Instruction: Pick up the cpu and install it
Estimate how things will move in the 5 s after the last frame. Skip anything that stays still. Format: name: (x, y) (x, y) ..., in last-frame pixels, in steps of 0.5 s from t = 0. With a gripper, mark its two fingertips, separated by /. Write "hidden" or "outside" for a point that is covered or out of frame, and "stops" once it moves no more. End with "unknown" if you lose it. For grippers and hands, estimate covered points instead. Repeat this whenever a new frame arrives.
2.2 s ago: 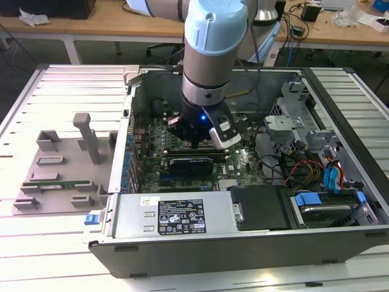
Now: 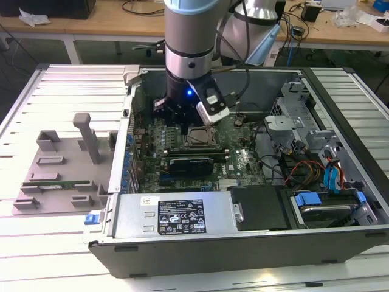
gripper: (184, 135)/(184, 135) (192, 135)/(191, 135) (197, 137)/(197, 137) (197, 140)/(197, 140) (195, 145)/(195, 145) (190, 149)/(190, 149) (184, 152)/(184, 152) (180, 152)/(180, 152) (181, 151)/(180, 151) (181, 148)/(181, 148) (182, 146)/(181, 146)

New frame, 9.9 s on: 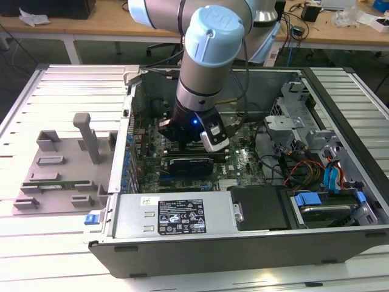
gripper: (182, 149)/(182, 149) (187, 148)/(187, 148) (193, 145)/(193, 145) (197, 142)/(197, 142) (198, 140)/(198, 140) (199, 136)/(199, 136) (199, 131)/(199, 131) (200, 126)/(200, 126) (200, 126)/(200, 126) (206, 126)/(206, 126) (207, 126)/(207, 126)

